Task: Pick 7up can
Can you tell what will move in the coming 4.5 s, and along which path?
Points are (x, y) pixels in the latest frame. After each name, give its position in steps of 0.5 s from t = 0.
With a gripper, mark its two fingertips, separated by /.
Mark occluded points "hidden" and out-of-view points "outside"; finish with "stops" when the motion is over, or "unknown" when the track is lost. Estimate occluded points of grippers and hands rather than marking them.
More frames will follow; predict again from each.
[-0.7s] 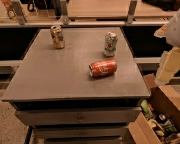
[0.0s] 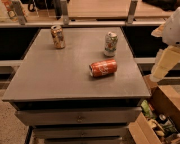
white and green 7up can: (111, 44) (111, 44) (111, 44) (111, 44) (111, 44) (111, 44) (111, 44) (110, 43) (111, 43) (112, 40)
robot gripper: (154, 80)/(152, 34) (141, 68)/(142, 28) (131, 57)/(133, 22) (121, 49)/(124, 17) (110, 47)/(114, 19) (108, 49)/(112, 24) (109, 50)/(113, 26) (108, 48)/(111, 32) (108, 47)/(111, 34) (110, 45)/(112, 33)

